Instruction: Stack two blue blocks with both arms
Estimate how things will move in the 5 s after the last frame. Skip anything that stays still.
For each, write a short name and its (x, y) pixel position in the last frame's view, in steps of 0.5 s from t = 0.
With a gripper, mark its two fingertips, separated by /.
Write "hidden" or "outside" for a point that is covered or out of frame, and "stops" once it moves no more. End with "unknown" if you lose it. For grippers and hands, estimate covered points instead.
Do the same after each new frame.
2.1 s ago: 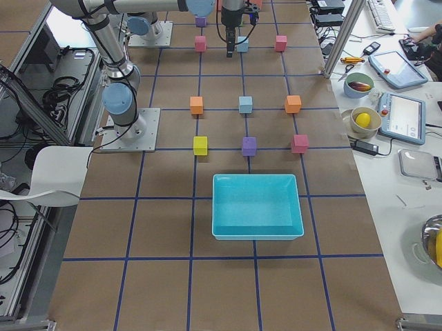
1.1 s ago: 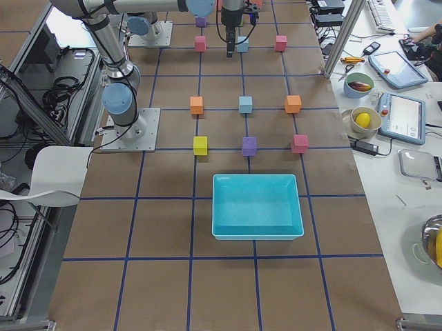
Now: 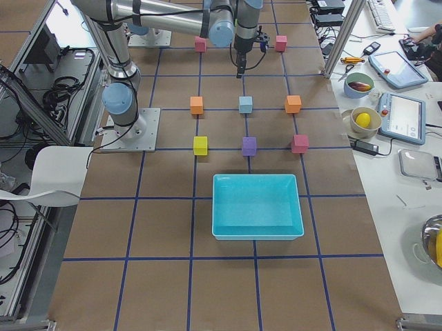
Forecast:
light blue block: (245, 105) (245, 105) (245, 105) (243, 101) (240, 91) (236, 82) (222, 75) (211, 70) stops
robot's right gripper: (238, 64)/(239, 77) (242, 82)/(243, 95) (244, 92)/(245, 105) (245, 96)/(246, 109) (246, 99)/(247, 106) (238, 81)/(238, 88) (219, 66)/(218, 71) (210, 66)/(209, 71) (212, 66)/(211, 71) (213, 66)/(212, 72) (215, 62)/(214, 73)

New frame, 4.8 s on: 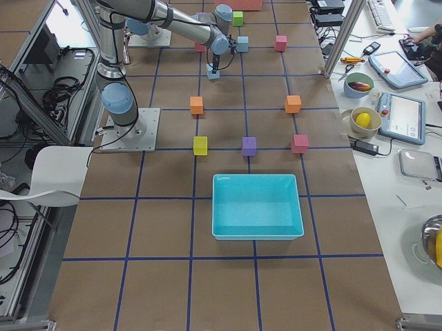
light blue block: (242, 44) (242, 44) (242, 44) (242, 44) (242, 44) (242, 44) (242, 44) (239, 43) (233, 44) (222, 51) (212, 58)
robot's left gripper: outside outside outside/(240, 6) (244, 21)/(246, 30) (243, 34)/(243, 44) (240, 40)/(240, 48) (241, 41)/(241, 47) (241, 38)/(241, 43) (232, 42)/(233, 48) (215, 50)/(218, 57) (209, 54)/(212, 61)
robot's right gripper: (214, 62)/(213, 73) (221, 61)/(220, 72) (232, 60)/(231, 72) (234, 55)/(235, 67) (233, 51)/(234, 63) (231, 51)/(232, 64) (232, 54)/(233, 67) (229, 50)/(230, 64) stops

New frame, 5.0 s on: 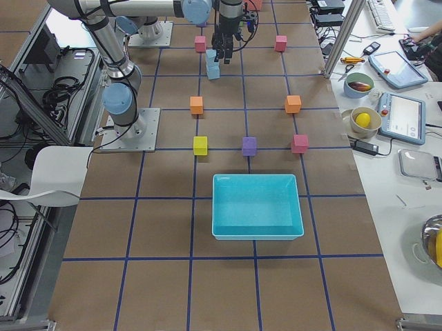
robot's left gripper: (209, 54)/(212, 61) (209, 56)/(212, 62) (210, 57)/(212, 63) (209, 57)/(212, 64) (209, 56)/(212, 65) (212, 49)/(216, 60) (220, 23)/(225, 33) outside/(227, 2) outside stops

